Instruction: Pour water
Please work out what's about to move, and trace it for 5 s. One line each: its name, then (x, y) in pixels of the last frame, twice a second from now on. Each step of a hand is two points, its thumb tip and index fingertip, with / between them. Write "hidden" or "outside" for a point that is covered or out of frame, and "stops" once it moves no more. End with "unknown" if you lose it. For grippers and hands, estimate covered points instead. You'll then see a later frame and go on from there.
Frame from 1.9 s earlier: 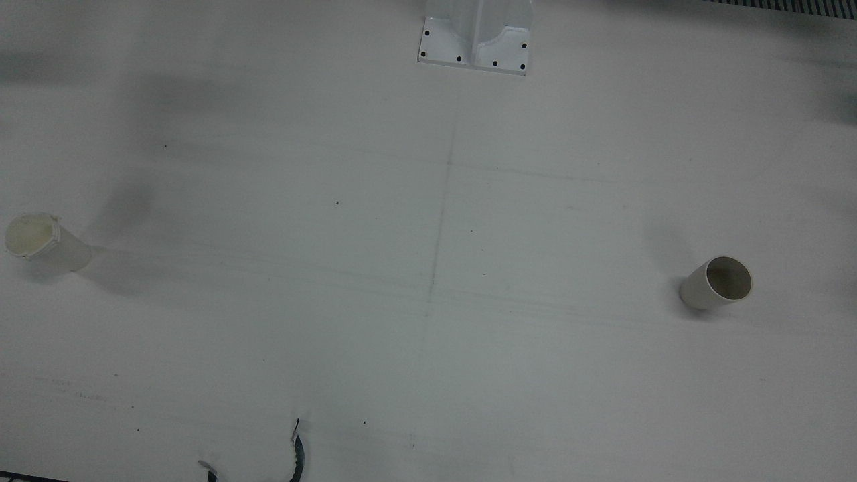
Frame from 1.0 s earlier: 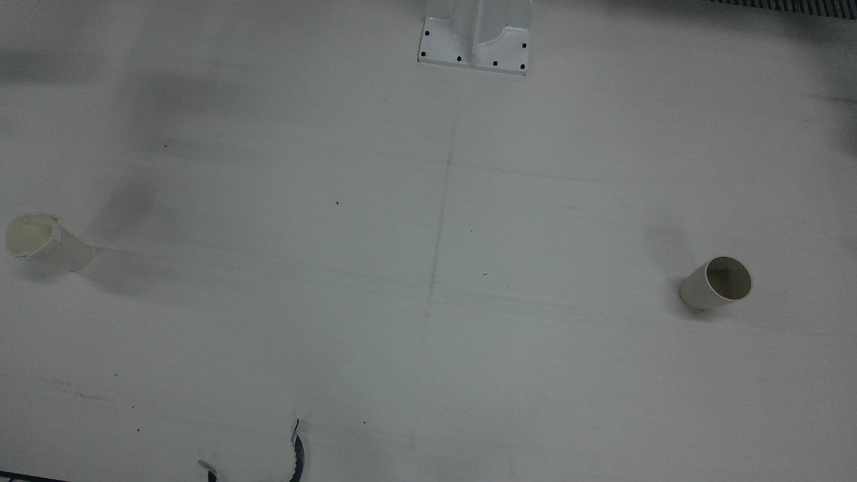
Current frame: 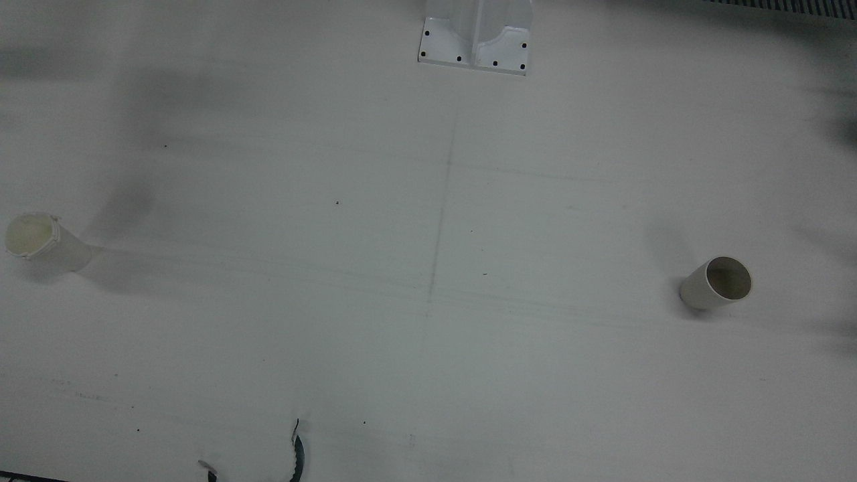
right robot hand: outside outside outside (760, 218)/(788, 338) (745, 222)/(773, 339) (731, 227)/(758, 340) (716, 232)/(743, 341) (701, 234)/(725, 321) (687, 235)/(708, 302) (676, 239)/(694, 286) (685, 251)/(699, 292)

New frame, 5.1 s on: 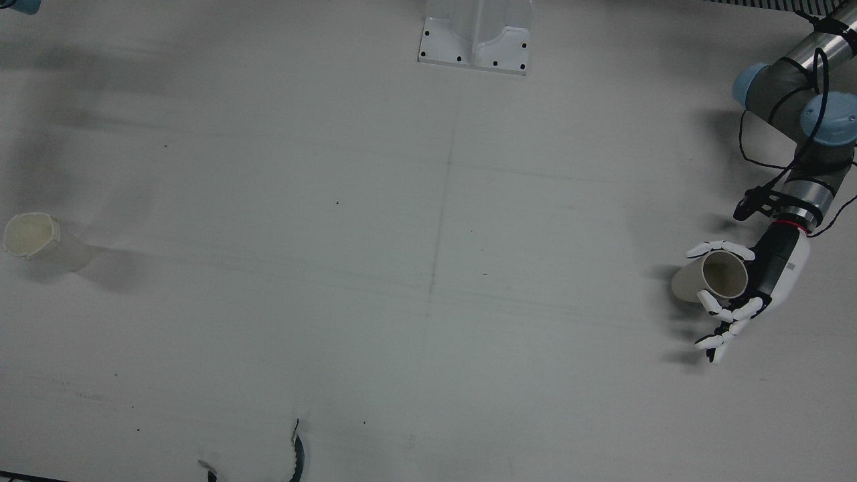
white cylindrical cup: (710, 277) (710, 279) (710, 280) (710, 281) (712, 282) (714, 282) (715, 282) (684, 274) (581, 252) (518, 229) (488, 212)
cream soft cup: (48, 242) (48, 242) (48, 242) (48, 242) (48, 242) (58, 236) (73, 227) (67, 198) (18, 126) (69, 113) (158, 132)
left robot hand: outside outside outside (38, 197)/(4, 251) (53, 213)/(16, 260) (75, 217)/(43, 255) (101, 216)/(75, 245) (100, 198)/(79, 215) (42, 141)/(21, 140) (99, 139)/(71, 123) (197, 165)/(162, 137)
right robot hand: (687, 254)/(700, 293) (687, 256)/(700, 295) (688, 258)/(700, 296) (689, 260)/(701, 298) (692, 261)/(704, 298) (694, 261)/(706, 299) (697, 260)/(709, 300) (665, 251)/(675, 292) (558, 225)/(562, 268) (505, 199)/(493, 247) (488, 179)/(459, 230)

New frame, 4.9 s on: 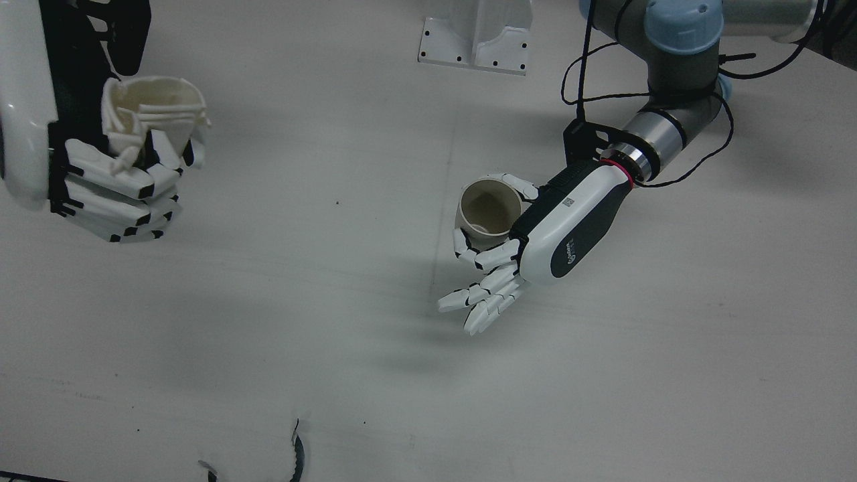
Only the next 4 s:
white cylindrical cup: (487, 212) (492, 212) (497, 212) (570, 239) (684, 284) (717, 299) (745, 312) (747, 318) (749, 323)
cream soft cup: (154, 129) (172, 146) (190, 163) hidden hidden hidden hidden hidden hidden
left robot hand: (194, 162)/(158, 134) (209, 175)/(175, 150) (224, 189)/(192, 166) outside outside outside outside outside outside
right robot hand: (487, 179)/(458, 230) (491, 179)/(462, 230) (494, 179)/(467, 229) (557, 209)/(544, 257) (657, 257)/(667, 303) (688, 274)/(702, 318) (714, 288)/(730, 331) (717, 283)/(733, 336) (721, 278)/(736, 342)

